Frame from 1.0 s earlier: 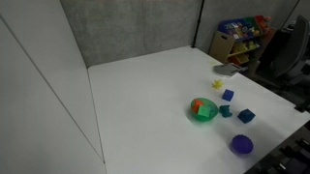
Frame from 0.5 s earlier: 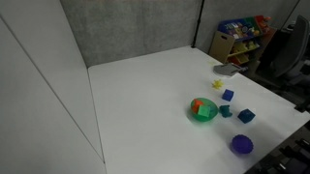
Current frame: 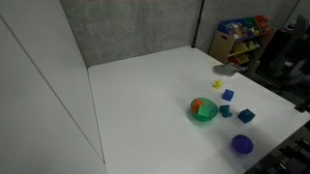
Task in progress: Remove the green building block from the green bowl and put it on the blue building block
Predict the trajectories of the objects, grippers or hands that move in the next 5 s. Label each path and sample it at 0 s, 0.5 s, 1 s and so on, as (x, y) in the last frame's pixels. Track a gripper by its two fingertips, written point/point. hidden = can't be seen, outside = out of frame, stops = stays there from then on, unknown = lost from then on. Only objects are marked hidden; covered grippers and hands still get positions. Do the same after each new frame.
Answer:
gripper: (304, 73)/(286, 74) (278, 74)/(261, 76) (252, 82)/(236, 85) (231, 93)/(215, 96) (217, 103)/(202, 105) (209, 105)/(194, 107) (209, 108)/(193, 109) (210, 107)/(194, 109) (212, 108)/(196, 110) (211, 109)/(195, 110) (208, 111)/(198, 112)

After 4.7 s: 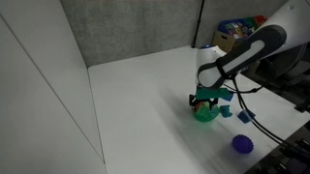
green building block: (203, 111) (207, 103) (211, 95) (220, 89) (233, 87) (236, 85) (234, 85) (232, 88) (233, 91) stops
gripper: (210, 110)/(196, 111) (208, 109)/(198, 110) (210, 94)/(200, 94) (226, 89)/(216, 88) (240, 86)/(230, 86) (244, 82)/(234, 83) (239, 82)/(229, 83) (238, 84)/(229, 85) (238, 83)/(225, 84) (232, 79)/(217, 81) (232, 72)/(216, 75)

